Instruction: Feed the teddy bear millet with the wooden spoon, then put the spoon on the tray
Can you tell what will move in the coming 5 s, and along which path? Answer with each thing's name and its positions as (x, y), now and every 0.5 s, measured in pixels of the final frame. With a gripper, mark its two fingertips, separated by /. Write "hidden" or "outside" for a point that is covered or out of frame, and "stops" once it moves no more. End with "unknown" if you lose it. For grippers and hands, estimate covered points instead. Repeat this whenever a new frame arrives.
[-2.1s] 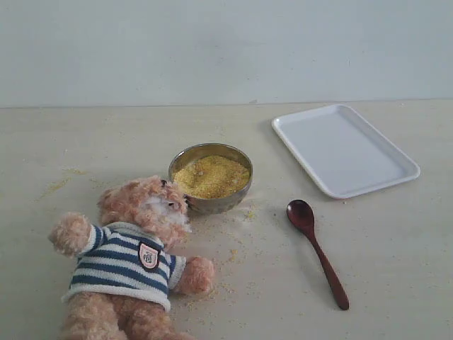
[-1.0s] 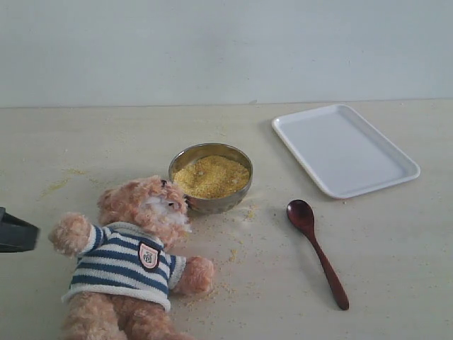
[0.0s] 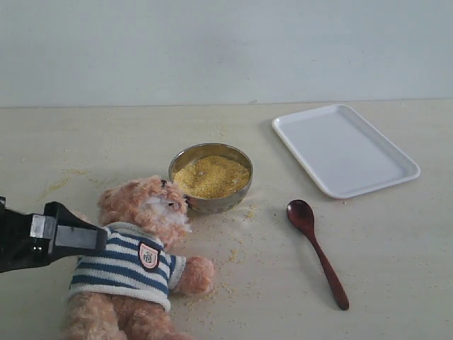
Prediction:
teddy bear in striped sweater: (129, 266) (129, 266) (129, 263) (105, 251) (64, 205) (66, 169) (71, 169) stops
robot's left gripper: (54, 253)/(107, 241) (82, 267)/(129, 250) (112, 271)/(129, 260) (112, 257)/(126, 249) (32, 173)/(49, 165) (44, 151)/(58, 141) (60, 160)/(71, 148) stops
robot's right gripper: outside outside outside outside outside outside outside outside outside (334, 178)/(335, 178) (300, 260)/(323, 237)

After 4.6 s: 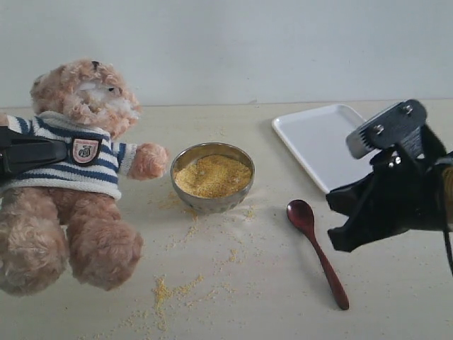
teddy bear in striped sweater: (72, 173) (72, 173) (72, 173) (72, 173) (70, 172) (61, 169) (52, 166) (54, 162) (55, 158) stops
dark wooden spoon: (316, 247) (316, 247) (316, 247) (316, 247) (310, 228) (280, 132) (249, 37) hidden hidden (240, 169) (228, 155)
robot's left gripper: (57, 159)/(69, 150) (57, 159)/(69, 150) (57, 159)/(70, 150) (59, 158)/(71, 149) (59, 158)/(71, 149) (62, 157)/(73, 147) (31, 158)/(47, 147) (32, 151)/(47, 139) stops
robot's right gripper: (329, 198)/(330, 198) (299, 268)/(323, 245) (304, 278)/(329, 260) (306, 276)/(332, 259) (313, 283)/(340, 266) (322, 262)/(331, 256) (265, 74)/(275, 65) (279, 160)/(276, 149) (274, 161)/(272, 151) (262, 171)/(262, 161) (248, 160)/(249, 150)

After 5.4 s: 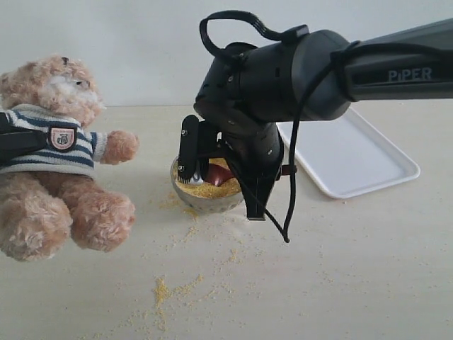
teddy bear in striped sweater: (55, 157) (55, 157) (55, 157) (55, 158) (55, 158) (59, 170) (70, 197) (79, 214) (87, 215) (95, 216) (98, 215)
dark wooden spoon: (241, 172) (244, 178) (245, 181) (241, 177) (238, 174) (234, 167) (231, 154) (222, 147) (205, 149) (187, 152) (160, 146)
robot's left gripper: (31, 150)/(47, 138) (31, 150)/(47, 138) (31, 150)/(47, 138) (31, 149)/(47, 138) (31, 149)/(47, 139) (37, 148)/(52, 137) (64, 194)/(76, 186) (69, 183)/(79, 174) (85, 216)/(93, 200) (100, 217)/(103, 197) (100, 217)/(104, 198)
robot's right gripper: (263, 181)/(263, 170) (258, 189)/(260, 179) (266, 197)/(269, 188) (262, 202)/(266, 193) (250, 181)/(256, 174) (255, 193)/(262, 187) (256, 166)/(263, 163) (242, 159)/(250, 157) (240, 148)/(247, 146) (209, 168)/(217, 164) (179, 161)/(186, 154)

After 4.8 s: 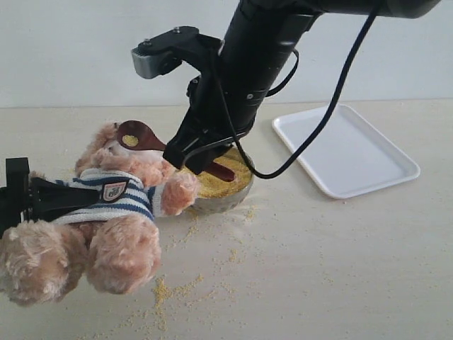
teddy bear in striped sweater: (98, 216) (98, 215) (98, 214) (98, 213) (98, 212) (98, 211) (98, 210) (98, 212) (98, 214) (97, 211) (94, 182)
dark wooden spoon: (170, 149) (145, 142) (160, 133) (157, 128) (154, 126) (149, 119) (151, 96) (210, 94) (268, 94) (260, 88) (249, 114)
robot's left gripper: (100, 218)/(104, 198) (100, 217)/(103, 197) (100, 216)/(103, 196) (99, 215)/(103, 195) (99, 215)/(103, 195) (99, 214)/(103, 194) (99, 214)/(103, 194) (99, 213)/(103, 195) (99, 213)/(103, 195) (99, 213)/(103, 195) (97, 190)/(100, 172)
robot's right gripper: (190, 169)/(197, 163) (174, 162)/(179, 153) (191, 147)/(194, 136) (193, 144)/(196, 133) (187, 138)/(189, 127) (183, 128)/(183, 116) (181, 122)/(184, 111) (281, 116)/(288, 110) (296, 135)/(303, 128) (285, 102)/(290, 94) (276, 130)/(277, 120)

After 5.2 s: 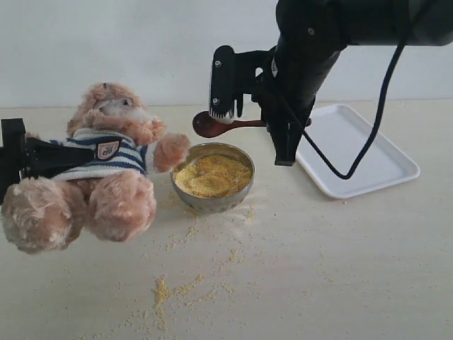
teddy bear in striped sweater: (93, 170) (90, 142) stops
dark wooden spoon: (244, 124) (255, 146) (239, 164) (240, 171) (239, 170) (237, 170) (239, 179) (232, 189) (232, 189) (235, 187) (236, 188)
robot's left gripper: (95, 176)/(98, 157) (92, 151)/(94, 132) stops
robot's right gripper: (273, 131)/(273, 121) (281, 151)/(281, 142) (261, 167)/(259, 157) (265, 178)/(264, 168) (262, 184)/(262, 174) (261, 178)/(262, 168) (261, 188)/(262, 178) (256, 201)/(258, 191) stops

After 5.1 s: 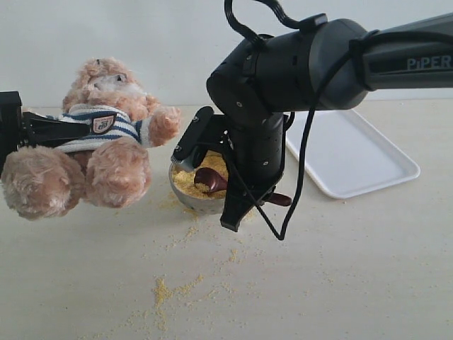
teddy bear in striped sweater: (88, 140) (88, 140) (91, 159) (93, 181) (100, 200) (108, 219) (110, 227) stops
dark wooden spoon: (236, 188) (245, 174) (254, 166) (262, 157) (222, 155) (182, 153) (176, 155) (184, 151) (188, 134) (197, 117) (260, 125)
robot's left gripper: (92, 150)/(94, 131) (92, 150)/(94, 131) (92, 150)/(94, 131) (97, 186)/(100, 167) (102, 228)/(105, 206) (116, 231)/(120, 209) stops
robot's right gripper: (255, 202)/(259, 193) (261, 189)/(267, 181) (269, 190)/(276, 184) (277, 173)/(285, 168) (240, 161)/(248, 157) (178, 167)/(186, 160) (209, 173)/(213, 162) (210, 162)/(211, 150) (215, 155)/(217, 143) (225, 135)/(229, 123) (302, 167)/(309, 158)

